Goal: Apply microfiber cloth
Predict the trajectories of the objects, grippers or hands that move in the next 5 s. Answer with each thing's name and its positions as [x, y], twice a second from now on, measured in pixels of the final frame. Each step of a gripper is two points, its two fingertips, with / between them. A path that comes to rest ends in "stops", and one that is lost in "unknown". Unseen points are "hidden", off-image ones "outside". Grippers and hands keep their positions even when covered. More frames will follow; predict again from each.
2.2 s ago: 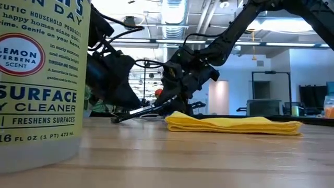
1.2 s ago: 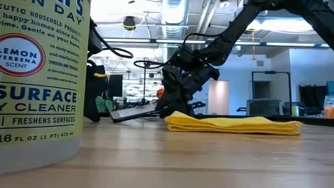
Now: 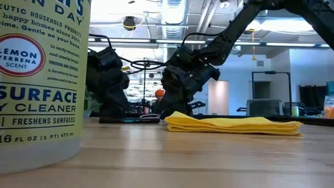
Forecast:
black smartphone: [129, 120] [129, 120] [129, 120] [130, 120] [130, 120] [130, 120] [132, 121] [130, 121] [130, 120] [136, 120] [141, 113]
left gripper: [124, 116]/[111, 117] [117, 115]/[104, 119] [109, 115]/[96, 120] [113, 109]/[103, 116] [108, 103]/[100, 110] [104, 117]/[98, 120] [118, 119]/[111, 121] [121, 105]/[114, 110] [122, 101]/[115, 107] [121, 117]/[115, 121] [124, 120]/[118, 124]
right gripper: [155, 111]/[160, 118] [153, 110]/[160, 118] [150, 108]/[160, 118] [149, 108]/[159, 118] [149, 108]/[159, 119] [149, 108]/[159, 119] [148, 108]/[159, 118] [150, 107]/[159, 118] [151, 108]/[159, 119] [149, 110]/[160, 121] [147, 105]/[155, 116]

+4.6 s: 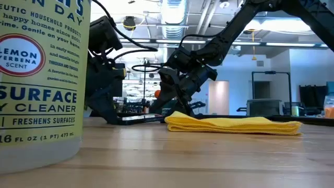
black smartphone: [137, 120] [142, 112] [141, 102] [168, 84] [175, 79] [174, 79] [175, 68] [174, 67] [171, 77] [157, 82] [151, 76]
left gripper: [121, 121]/[115, 124] [125, 120]/[119, 124] [133, 116]/[127, 122] [144, 77]/[139, 88] [163, 81]/[160, 93] [174, 76]/[176, 88] [177, 78]/[178, 86] [176, 84]/[176, 87] [170, 94]/[170, 98] [156, 99]/[154, 102] [149, 93]/[148, 96]
right gripper: [148, 111]/[160, 121] [147, 104]/[154, 114] [144, 95]/[151, 98] [173, 73]/[178, 74] [178, 71]/[183, 72] [177, 72]/[182, 73] [178, 61]/[183, 62] [181, 60]/[185, 61] [192, 65]/[198, 66] [219, 57]/[223, 58] outside

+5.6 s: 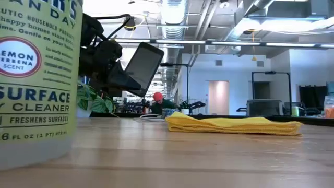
black smartphone: [143, 69] [144, 69] [144, 69] [144, 63] [144, 59] stops
cleaner spray bottle: [19, 37] [10, 42] [70, 29] [144, 32] [203, 36] [206, 45] [206, 52] [204, 56] [204, 56] [204, 57] [205, 50]
left gripper: [141, 86]/[140, 89] [141, 86]/[140, 89] [141, 86]/[140, 89] [143, 80]/[142, 83] [144, 75]/[143, 79] stops
right gripper: outside outside outside outside outside [222, 3]/[241, 13] [222, 18]/[241, 30] outside outside [213, 0]/[232, 7] outside

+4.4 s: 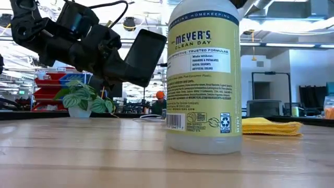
black smartphone: [145, 57] [144, 58] [144, 52] [146, 34] [146, 34] [147, 34] [148, 33] [153, 28] [159, 23] [164, 18] [153, 4]
cleaner spray bottle: [204, 56] [205, 57] [207, 18] [206, 51] [202, 50] [199, 49] [196, 48] [195, 51] [193, 53] stops
left gripper: [144, 75]/[142, 78] [144, 75]/[142, 79] [145, 69]/[145, 73] [149, 52]/[149, 55] [151, 52]/[151, 55] [153, 51]/[152, 55] [155, 51]/[155, 54] [159, 47]/[159, 51] [163, 44]/[162, 48] [167, 40]/[166, 44] [161, 23]/[160, 27]

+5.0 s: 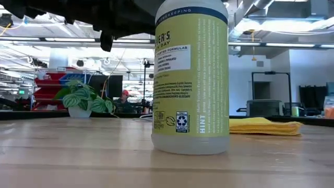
black smartphone: [153, 4] [153, 4] [152, 2] [151, 2] [150, 2] [151, 3] [152, 4] [153, 5] [154, 6] [172, 21] [214, 56]
cleaner spray bottle: [192, 54] [192, 54] [192, 54] [193, 56] [197, 58] [229, 54] [307, 42] [295, 69] [296, 75] [299, 75] [299, 75]
left gripper: [161, 23]/[160, 27] [161, 23]/[160, 27] [160, 20]/[159, 25] [160, 19]/[159, 23] [160, 19]/[159, 23] [160, 19]/[159, 24] [162, 22]/[161, 26] [162, 22]/[161, 27] [162, 24]/[161, 28] [178, 41]/[177, 45] [217, 80]/[215, 85]
right gripper: outside outside outside outside outside outside [255, 8]/[265, 7] [264, 37]/[272, 41] [275, 43]/[294, 48] [288, 46]/[311, 49] [305, 52]/[317, 52]

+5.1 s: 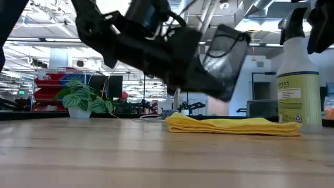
black smartphone: [223, 63] [217, 81] [200, 86] [183, 73] [179, 73] [177, 78] [177, 80] [179, 72] [181, 69] [180, 68] [179, 65]
yellow microfiber cloth: [233, 125] [233, 125] [226, 126] [186, 127] [179, 127] [183, 127] [186, 127] stops
left gripper: [225, 88]/[223, 93] [216, 108]/[214, 112] [200, 113]/[197, 117] [184, 98]/[182, 102] [177, 100]/[175, 104] [173, 106]/[170, 110] [171, 109]/[168, 113] [176, 102]/[174, 106] [177, 99]/[174, 103] [177, 98]/[175, 102] [178, 95]/[175, 100]
right gripper: [309, 53]/[318, 52] [316, 34]/[324, 30] [261, 94]/[267, 91] [207, 124]/[224, 121] [200, 118]/[216, 118] [203, 106]/[215, 109] [201, 90]/[212, 98] [197, 64]/[213, 75] [213, 44]/[216, 53] [203, 31]/[200, 41] [199, 26]/[197, 39]

